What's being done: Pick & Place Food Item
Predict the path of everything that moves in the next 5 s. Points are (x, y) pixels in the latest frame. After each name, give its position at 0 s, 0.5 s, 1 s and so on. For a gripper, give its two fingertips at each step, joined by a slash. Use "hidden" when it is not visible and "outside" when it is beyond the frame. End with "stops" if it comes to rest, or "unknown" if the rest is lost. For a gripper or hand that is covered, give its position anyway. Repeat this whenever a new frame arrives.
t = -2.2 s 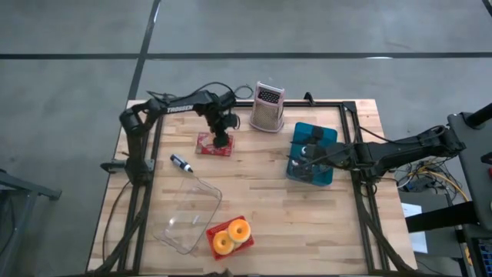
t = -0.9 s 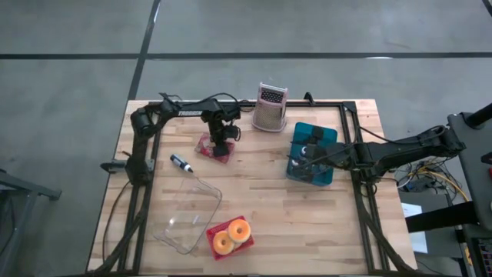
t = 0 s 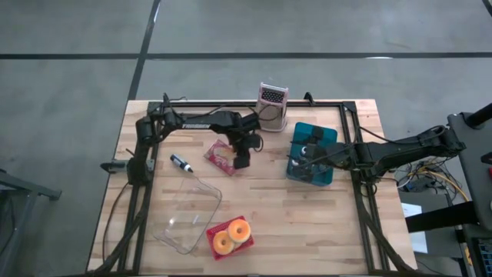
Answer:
robot's left gripper: (248, 157)/(248, 165) (248, 150)/(251, 158) (242, 159)/(246, 166) (234, 157)/(238, 165) (235, 159)/(236, 162) (237, 161)/(237, 161) (241, 159)/(241, 159) (237, 149)/(237, 149) (233, 139)/(233, 139) (230, 133)/(230, 133) (217, 127)/(217, 127)

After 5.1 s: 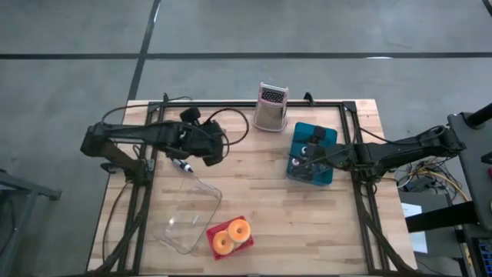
red food packet: hidden (197, 151) (192, 169) (187, 193) (179, 210) (176, 221) (177, 225) (184, 219) (187, 215) (190, 211) (191, 209)
robot's left gripper: (214, 127)/(214, 127) (201, 140)/(201, 140) (197, 158)/(197, 158) (190, 182)/(190, 182) (185, 202)/(185, 202) (189, 219)/(189, 219) (189, 226)/(189, 226) (191, 218)/(191, 218) (187, 205)/(187, 205) (191, 189)/(191, 191) (196, 177)/(197, 187)

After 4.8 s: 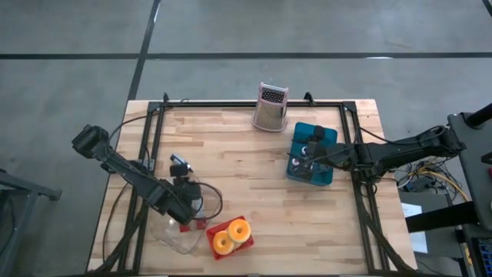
robot's left gripper: (193, 183)/(194, 190) (193, 168)/(194, 178) (179, 153)/(181, 164) (176, 152)/(176, 162) (175, 154)/(174, 164) (180, 153)/(178, 162) (179, 158)/(177, 167) (180, 157)/(177, 166) (178, 161)/(175, 170) (176, 163)/(175, 166) (178, 156)/(178, 160)
robot's right gripper: (287, 154)/(291, 142) (286, 158)/(289, 146) (283, 161)/(285, 148) (283, 166)/(283, 153) (283, 168)/(283, 155) stops

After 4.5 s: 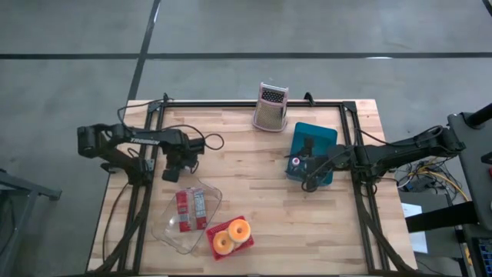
small dark bottle with white cap: (181, 162) hidden hidden (218, 138) (236, 136) (259, 136) (273, 138) stops
robot's left gripper: (176, 163)/(175, 166) (178, 156)/(178, 160) (181, 153)/(180, 156) (205, 141)/(205, 145) (237, 133)/(237, 137) (265, 134)/(265, 139) (278, 138)/(279, 142) stops
robot's right gripper: (285, 171)/(284, 158) (285, 171)/(284, 158) (285, 171)/(284, 158) (283, 171)/(283, 157) (289, 164)/(288, 150) (286, 155)/(287, 141) (291, 142)/(292, 129) (291, 141)/(292, 128) (282, 139)/(281, 127) (278, 146)/(276, 134) (277, 147)/(275, 136)

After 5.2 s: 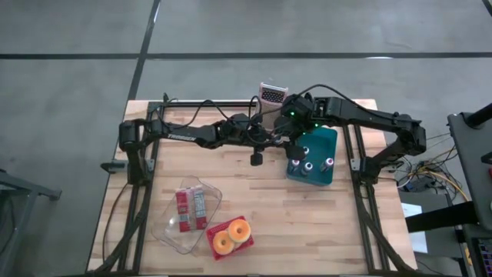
small dark bottle with white cap: (275, 141) (275, 141) (275, 141) (274, 141) (274, 141) (274, 143) (275, 143) (277, 142) (287, 135) (303, 127) (308, 130)
robot's left gripper: (277, 139)/(277, 143) (277, 139)/(278, 143) (277, 139)/(277, 143) (277, 140)/(277, 143) (278, 140)/(278, 144) (280, 141)/(279, 151) (281, 140)/(279, 154) (271, 143)/(269, 156) (264, 143)/(262, 156) (259, 141)/(258, 155) (259, 141)/(258, 155)
robot's right gripper: (277, 148)/(275, 136) (277, 144)/(276, 135) (276, 143)/(276, 137) (276, 144)/(276, 138) (276, 144)/(276, 138) (277, 145)/(276, 140) (276, 145)/(276, 139) (280, 146)/(280, 140) (287, 138)/(287, 132) (301, 126)/(302, 121) (307, 132)/(308, 127)

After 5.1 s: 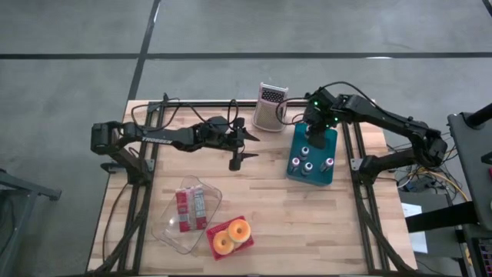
small dark bottle with white cap: (308, 131) (305, 137) (303, 137) (304, 138) stops
robot's left gripper: (259, 141)/(258, 155) (259, 141)/(258, 155) (260, 141)/(258, 155) (260, 141)/(258, 155) (260, 141)/(259, 154) (260, 141)/(259, 154) (260, 141)/(259, 155) (260, 141)/(258, 155) (260, 141)/(258, 155) (256, 129)/(257, 143) (250, 127)/(252, 140)
robot's right gripper: (307, 133)/(308, 128) (305, 139)/(306, 134) (302, 138)/(303, 134) (303, 139)/(304, 135) (303, 142)/(304, 138) (303, 142)/(304, 138) (304, 143)/(306, 137) (304, 144)/(306, 136) (303, 140)/(306, 130) (302, 127)/(305, 116) (305, 117)/(308, 107)

